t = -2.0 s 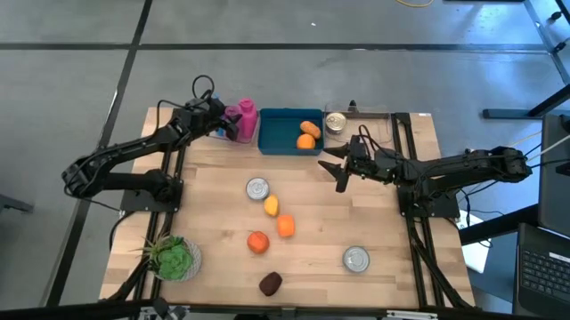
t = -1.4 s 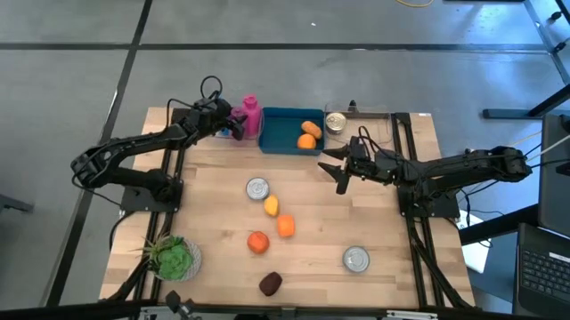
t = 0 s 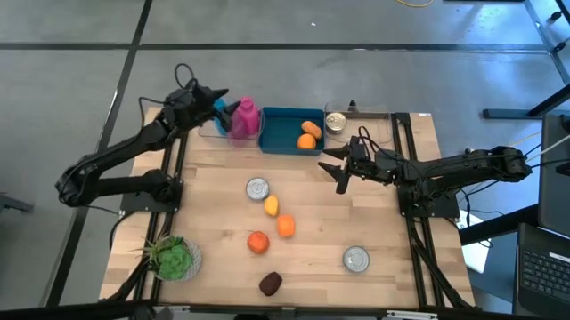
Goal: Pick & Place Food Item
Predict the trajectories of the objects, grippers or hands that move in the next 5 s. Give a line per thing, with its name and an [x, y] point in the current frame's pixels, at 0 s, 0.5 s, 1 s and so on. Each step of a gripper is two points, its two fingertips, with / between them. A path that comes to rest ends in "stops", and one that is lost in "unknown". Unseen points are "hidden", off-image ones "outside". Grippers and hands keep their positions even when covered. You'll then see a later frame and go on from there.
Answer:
red-orange apple: [258, 242] [258, 242] [258, 242] [258, 242] [258, 242] [259, 243] [259, 244] [261, 244] [261, 244] [260, 236] [266, 204]
robot's left gripper: [227, 89]/[238, 100] [237, 111]/[240, 124] [248, 156]/[242, 171] [247, 178]/[244, 194] [252, 219]/[246, 235] [257, 236]/[250, 252] [260, 239]/[252, 255] [260, 239]/[252, 254] [257, 242]/[253, 250] [261, 235]/[257, 244] [266, 193]/[265, 203]
robot's right gripper: [318, 163]/[322, 151] [316, 166]/[319, 155] [305, 179]/[307, 167] [304, 185]/[305, 173] [304, 195]/[304, 183] [305, 200]/[305, 188] [306, 206]/[306, 193] [306, 206]/[306, 194] [306, 206]/[306, 194] [306, 207]/[306, 194] [306, 199]/[306, 187]

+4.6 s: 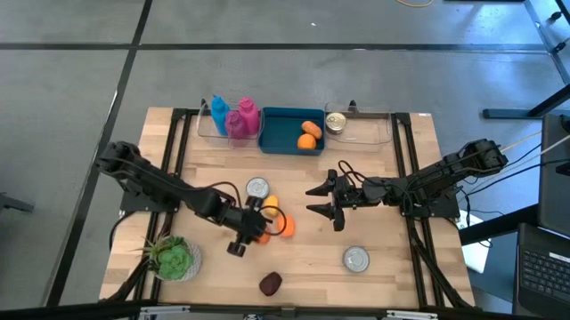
red-orange apple: [260, 234] [267, 197] [274, 174] [277, 172] [276, 170] [275, 168] [277, 164] [281, 159] [284, 155] [291, 138] [293, 127]
robot's left gripper: [262, 230]/[258, 239] [267, 184]/[266, 194] [275, 172]/[275, 182] [277, 167]/[277, 176] [277, 164]/[276, 174] [278, 163]/[277, 174] [278, 165]/[278, 180] [263, 173]/[265, 190] [242, 171]/[245, 189] stops
robot's right gripper: [306, 207]/[306, 194] [305, 194]/[306, 183] [298, 174]/[299, 163] [289, 173]/[288, 161] [271, 175]/[271, 161] [271, 176]/[271, 165] [272, 179]/[272, 166] [278, 173]/[281, 159] [280, 163]/[284, 149] [286, 144]/[292, 132] [285, 124]/[293, 111]

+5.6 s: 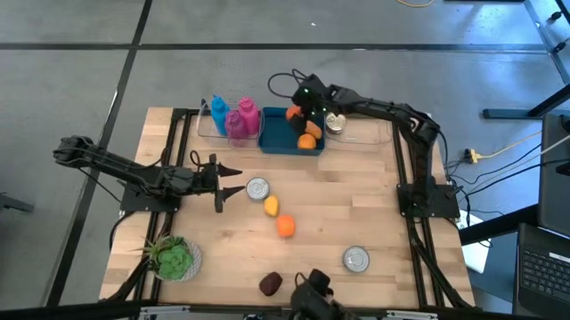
red-orange apple: [296, 115] [297, 117] [298, 120] [294, 120] [289, 121] [279, 127] [271, 131] stops
robot's right gripper: [291, 120]/[299, 110] [290, 122]/[297, 111] [294, 126]/[301, 115] [294, 128]/[300, 116] [294, 128]/[302, 114] [285, 117]/[293, 102] [256, 125]/[261, 106] [248, 146]/[250, 124] [293, 152]/[297, 131] [334, 161]/[339, 142] [331, 176]/[335, 159]

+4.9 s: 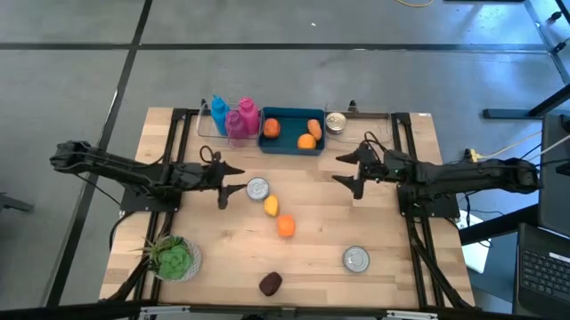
robot's left gripper: [245, 172]/[247, 184] [256, 203]/[253, 216] [259, 250]/[255, 264] [271, 278]/[269, 292] [270, 276]/[272, 291] [269, 274]/[271, 287] [270, 270]/[273, 284] [270, 266]/[273, 288] [266, 270]/[272, 292] [263, 273]/[271, 294] [262, 277]/[270, 297]
robot's right gripper: [332, 176]/[336, 159] [327, 186]/[329, 169] [328, 194]/[328, 177] [331, 210]/[329, 193] [334, 221]/[331, 203] stops

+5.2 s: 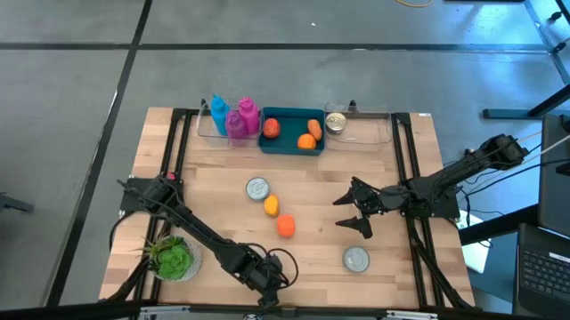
dark brown sweet potato: hidden hidden hidden hidden hidden [260, 209] [243, 199] [244, 194] [251, 186] [260, 178] [268, 169]
robot's left gripper: [259, 282]/[267, 302] [266, 280]/[273, 300] [267, 279]/[274, 298] [271, 276]/[274, 288] [272, 255]/[273, 268] [265, 209]/[267, 224] [239, 186]/[243, 200] [247, 194]/[246, 208] [255, 181]/[255, 194] [258, 167]/[260, 180] [267, 151]/[269, 164]
robot's right gripper: [336, 224]/[333, 205] [335, 223]/[333, 204] [335, 223]/[333, 204] [335, 223]/[333, 204] [335, 222]/[333, 203] [335, 218]/[330, 199] [333, 207]/[330, 189] [311, 200]/[310, 182] [284, 190]/[286, 177] [271, 175]/[274, 165] [272, 165]/[273, 155]

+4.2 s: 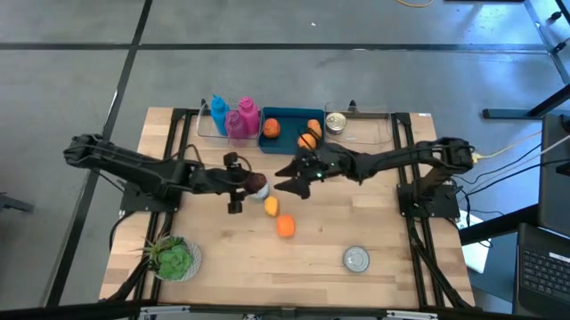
dark brown sweet potato: [255, 183] [263, 175] [271, 166] [279, 157] [278, 157] [278, 157] [281, 155] [291, 143] [293, 130] [291, 123] [292, 119]
robot's left gripper: [256, 176]/[257, 189] [261, 158]/[263, 172] [272, 150]/[273, 163] [274, 150]/[275, 163] [274, 148]/[275, 164] [274, 151]/[276, 170] [261, 161]/[262, 181] [255, 165]/[256, 184] [254, 175]/[254, 194] stops
robot's right gripper: [275, 186]/[276, 175] [271, 169]/[273, 159] [272, 164]/[273, 154] [272, 165]/[273, 155] [273, 163]/[273, 157] [273, 165]/[274, 158] [278, 166]/[278, 158] [288, 149]/[291, 140] [288, 134]/[292, 126] [280, 127]/[284, 121] [285, 118]/[290, 111]

